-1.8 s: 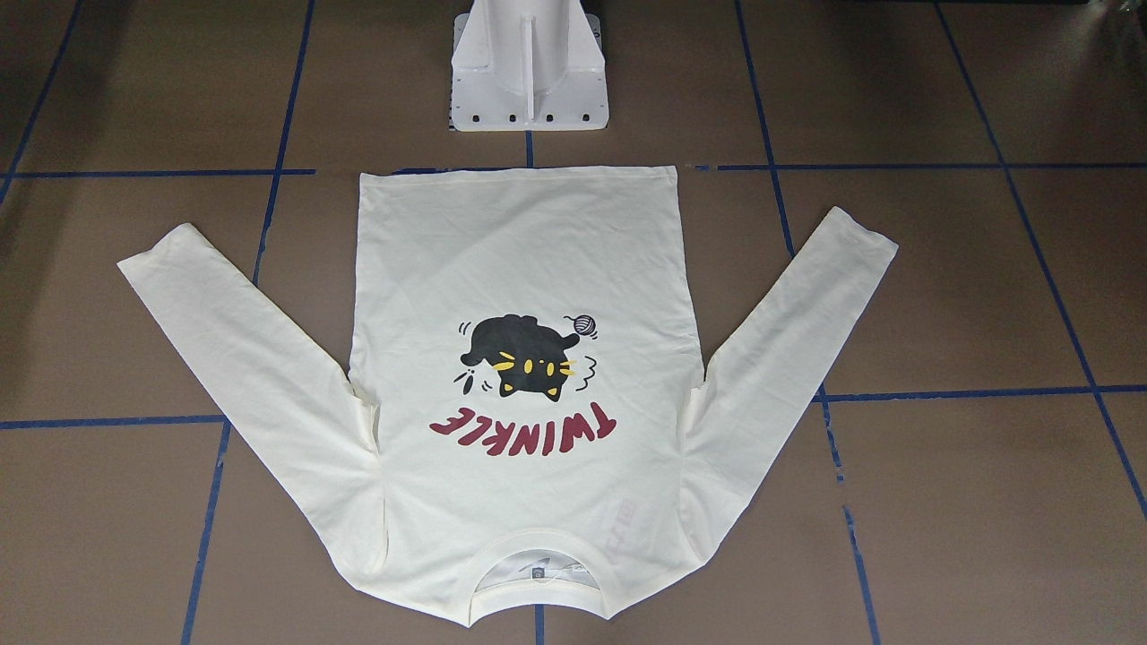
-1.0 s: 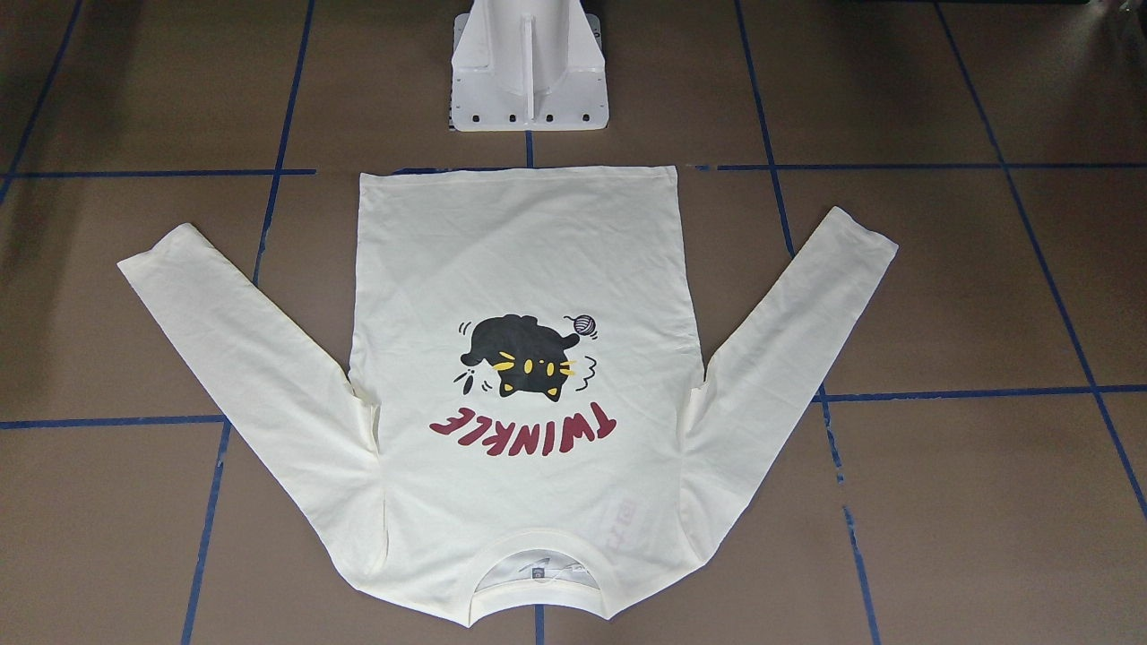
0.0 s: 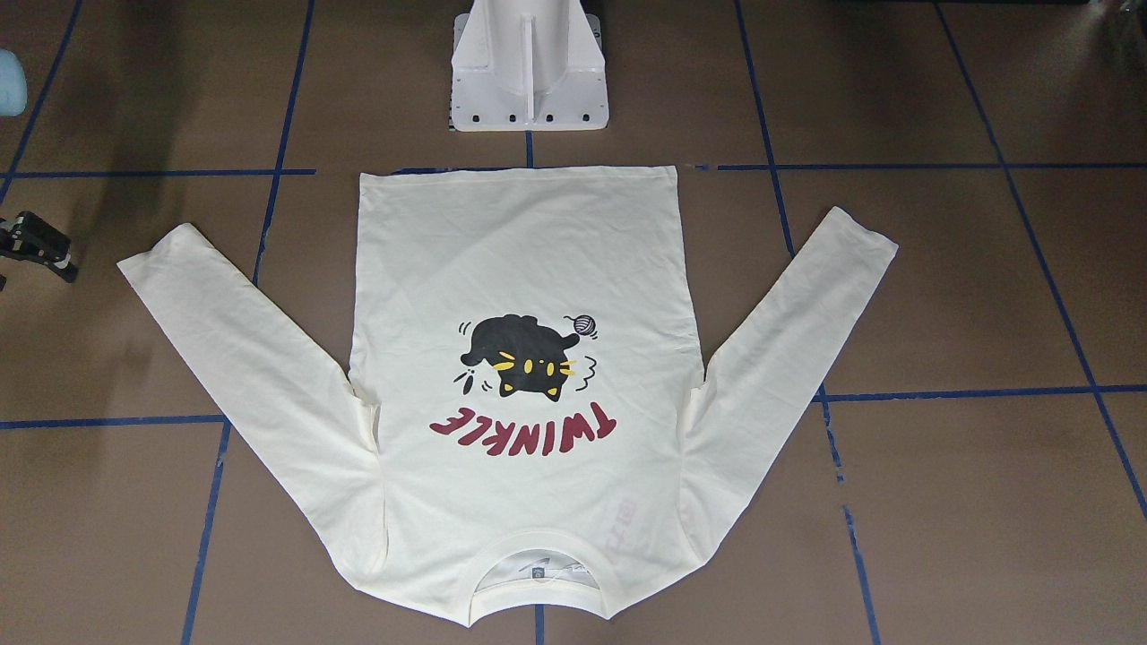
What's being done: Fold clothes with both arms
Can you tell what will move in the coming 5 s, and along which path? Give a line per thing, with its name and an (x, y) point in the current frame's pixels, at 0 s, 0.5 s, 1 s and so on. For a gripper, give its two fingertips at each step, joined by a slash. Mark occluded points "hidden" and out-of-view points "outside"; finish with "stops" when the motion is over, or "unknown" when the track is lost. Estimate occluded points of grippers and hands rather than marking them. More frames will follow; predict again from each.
white long-sleeved cat-print shirt: (516, 387) (516, 387) (516, 387) (516, 387) (516, 387) (516, 387) (516, 387) (530, 389) (544, 390) (549, 389) (555, 387)
robot's right gripper: (81, 274)/(15, 284) (139, 254)/(76, 263) (180, 252)/(119, 256) (181, 253)/(124, 256) (174, 254)/(147, 256) (164, 254)/(162, 254) (168, 269)/(167, 269) (253, 326)/(251, 327) (444, 355)/(442, 355) (645, 353)/(643, 354) (684, 322)/(681, 324)

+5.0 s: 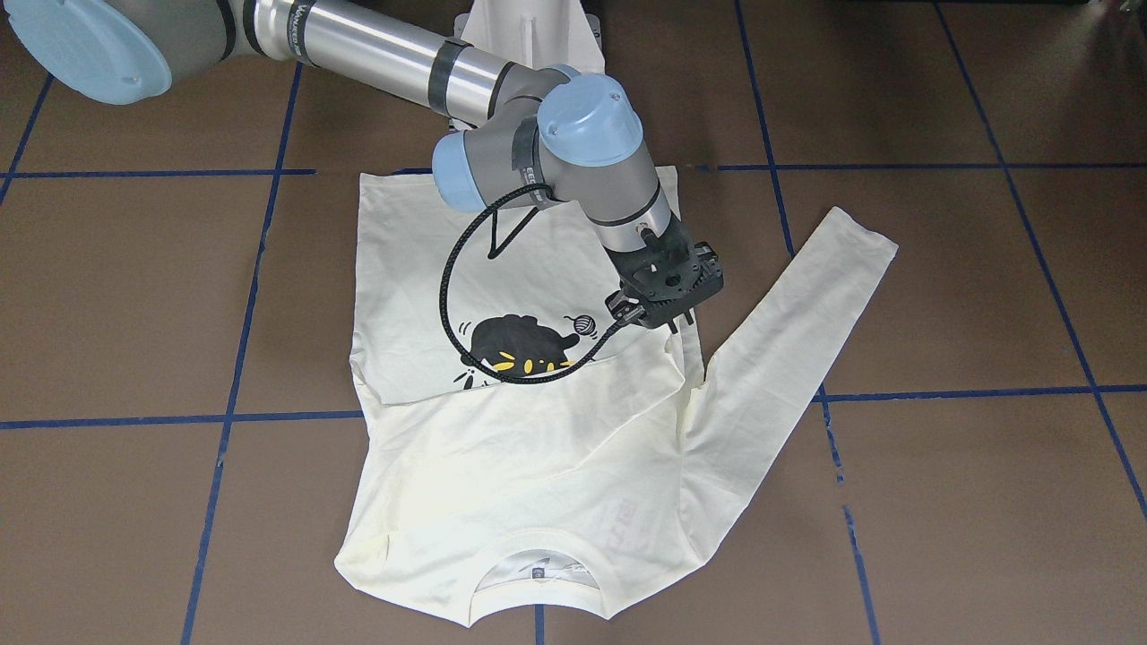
robot's left gripper: outside outside (1100, 250)/(1037, 250) (923, 246)/(878, 262) (882, 228)/(841, 248) (881, 219)/(840, 240) (879, 220)/(841, 240) (871, 227)/(847, 240) (854, 231)/(850, 233) (841, 226)/(839, 227) (829, 258)/(828, 259)
robot's right gripper: (686, 321)/(680, 325) (704, 311)/(645, 340) (611, 343)/(537, 359) (404, 389)/(326, 404) (281, 410)/(200, 428) (272, 410)/(190, 428) (275, 408)/(193, 426) (276, 407)/(194, 426) (276, 406)/(194, 425) (258, 400)/(177, 418) (198, 376)/(119, 389)

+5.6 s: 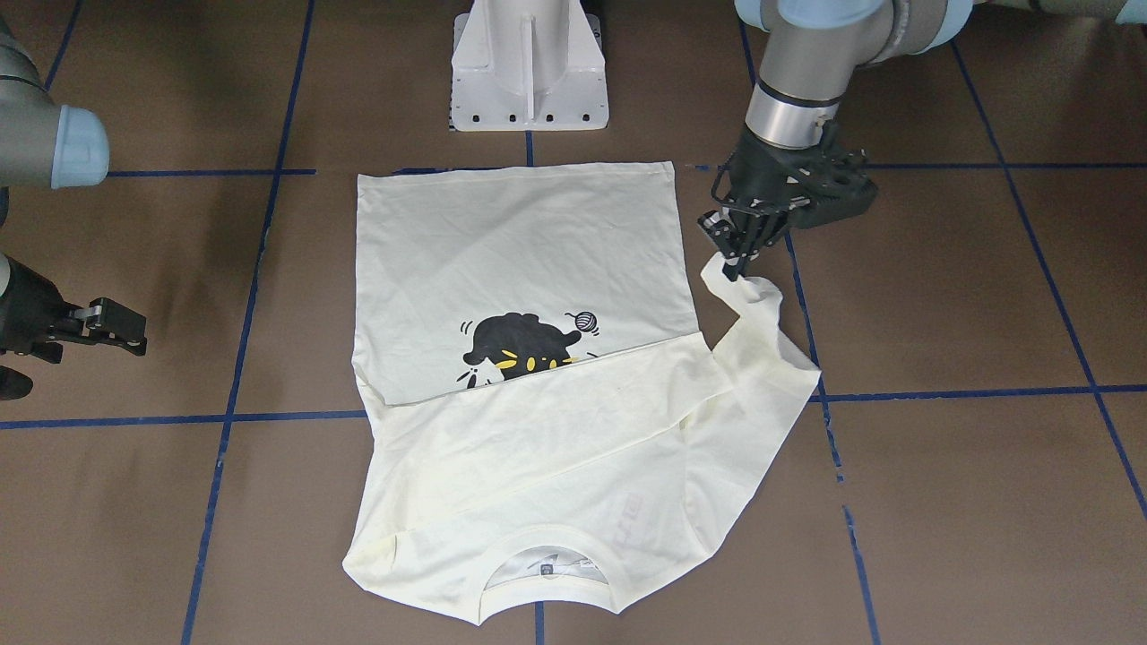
robot's left gripper: (687, 280)/(685, 280) (473, 325)/(471, 325) (399, 354)/(397, 354) (396, 320)/(341, 326) (498, 294)/(433, 296) (635, 258)/(570, 253) (727, 223)/(660, 217) (731, 218)/(664, 212) (730, 218)/(662, 211) (727, 217)/(660, 211) (734, 206)/(674, 206)
robot's right gripper: (138, 348)/(61, 356) (135, 348)/(58, 354) (136, 347)/(58, 353) (146, 343)/(69, 349) (229, 303)/(156, 307) (356, 248)/(292, 250) (395, 196)/(340, 200) (386, 184)/(334, 187) (380, 186)/(352, 187) (368, 183)/(367, 183) (376, 171)/(375, 171)

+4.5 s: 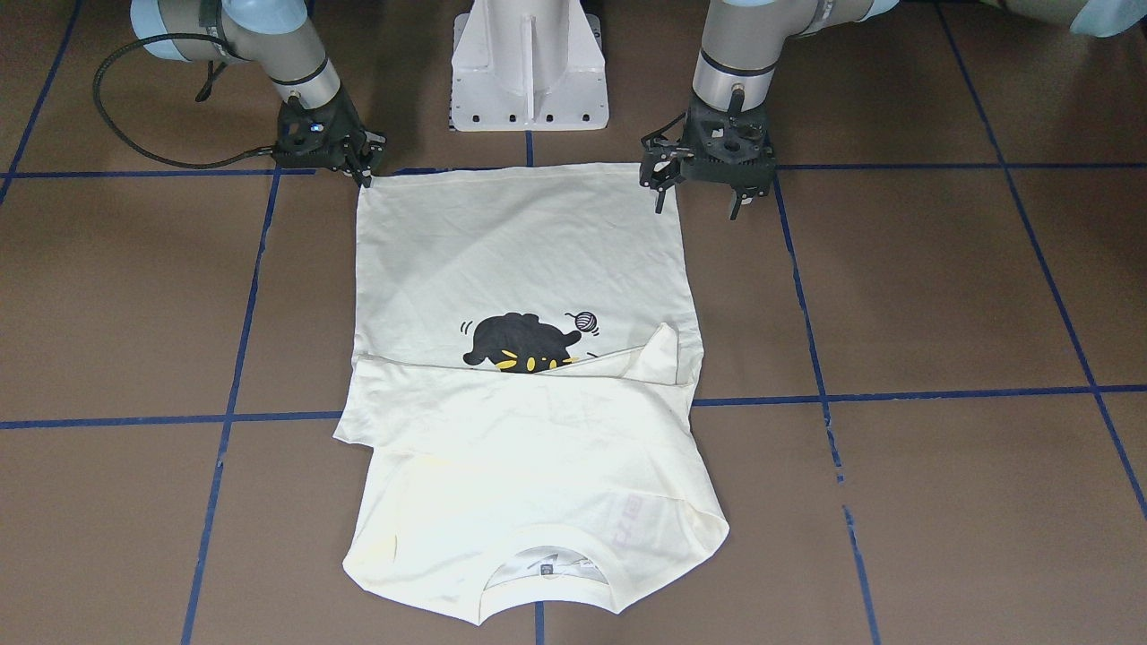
white long-sleeved cat-print shirt: (529, 389) (529, 389) (529, 389) (529, 389) (529, 387) (530, 382) (530, 378) (524, 338) (517, 299) (513, 280) (515, 314)
robot's left gripper: (727, 217)/(660, 211) (734, 207)/(674, 207) (696, 166)/(647, 173) (690, 164)/(648, 173) (688, 171)/(653, 179) (670, 175)/(666, 176) (666, 163)/(665, 163) (666, 115)/(665, 115) (653, 61)/(652, 61) (660, 82)/(659, 82) (686, 159)/(684, 159)
robot's right gripper: (368, 183)/(367, 183) (376, 171)/(375, 171) (381, 163)/(380, 163) (382, 163)/(380, 164) (383, 162)/(382, 162) (380, 161)/(379, 162) (369, 155)/(367, 155) (350, 100)/(348, 101) (344, 53)/(343, 54) (352, 97)/(351, 97) (344, 202)/(343, 202)

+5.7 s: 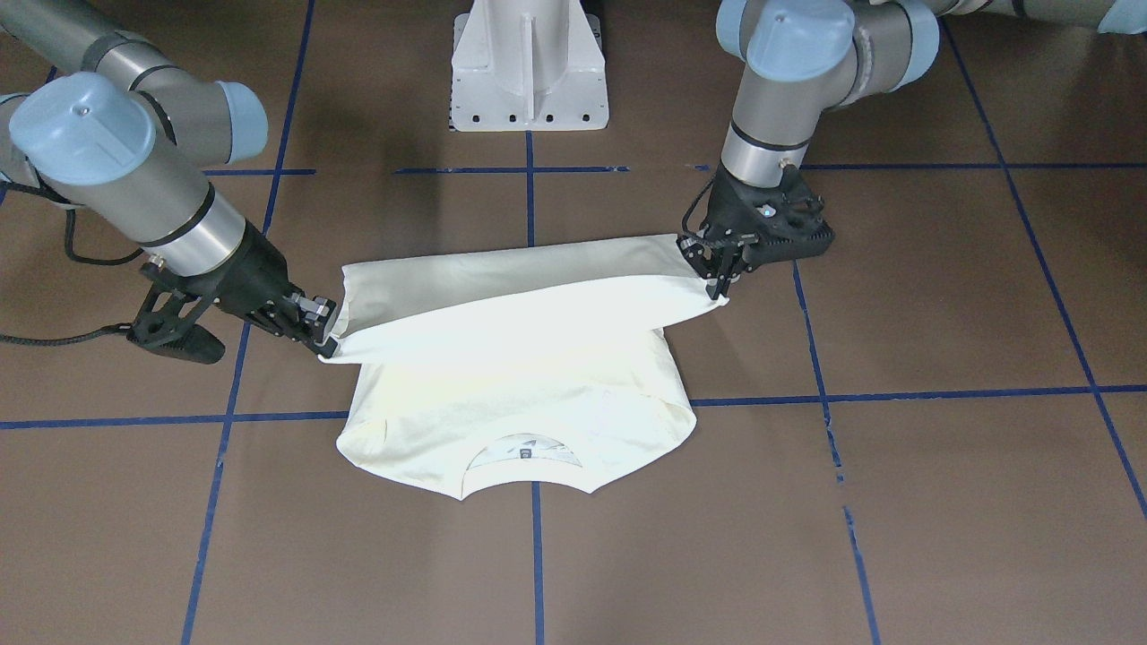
white long-sleeved cat-print shirt: (518, 362) (517, 366) (516, 370) (516, 371) (516, 373) (516, 373) (516, 373) (516, 373) (516, 373) (483, 340) (447, 286)
robot's left gripper: (714, 297)/(712, 298) (711, 379)/(710, 379) (708, 393)/(707, 393) (717, 391)/(694, 395) (734, 364)/(669, 375) (716, 324)/(650, 334) (711, 319)/(645, 329) (708, 314)/(641, 323) stops
robot's right gripper: (332, 353)/(331, 353) (310, 416)/(309, 416) (326, 436)/(324, 435) (328, 435)/(321, 433) (346, 404)/(293, 399) (370, 310)/(311, 311) (385, 295)/(330, 296) (359, 296)/(334, 296) (347, 291)/(347, 291) (336, 240)/(336, 240) (346, 135)/(346, 135)

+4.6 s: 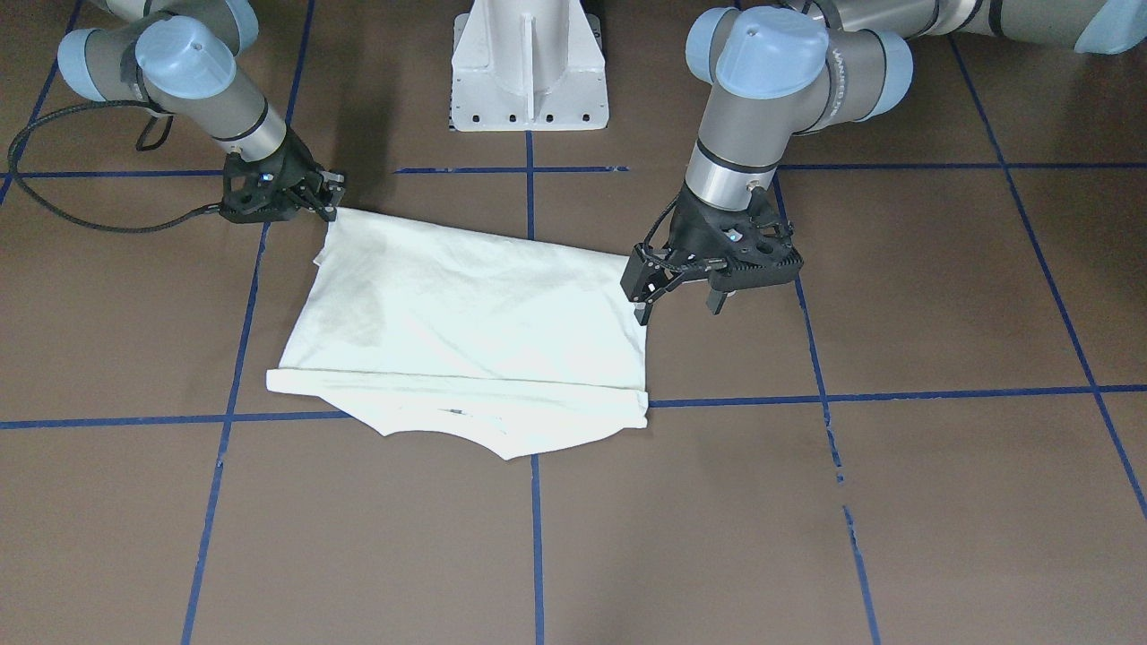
white long-sleeved cat-print shirt: (473, 330) (438, 270) (424, 246) (422, 241) (420, 236) (419, 235) (419, 235) (433, 251) (464, 287) (495, 323) (511, 342)
robot's left gripper: (707, 312)/(641, 322) (705, 310)/(638, 319) (681, 292)/(617, 300) (620, 224)/(566, 238) (610, 220)/(567, 239) (613, 233)/(575, 251) (606, 247)/(588, 256) (607, 268)/(606, 269) (636, 339)/(635, 340) (645, 436)/(644, 437) (627, 510)/(625, 510)
robot's right gripper: (334, 216)/(334, 216) (354, 106)/(354, 106) (380, 81)/(361, 84) (379, 139)/(327, 145) (380, 180)/(326, 185) (381, 187)/(327, 192) (382, 188)/(327, 193) (381, 189)/(327, 194) stops

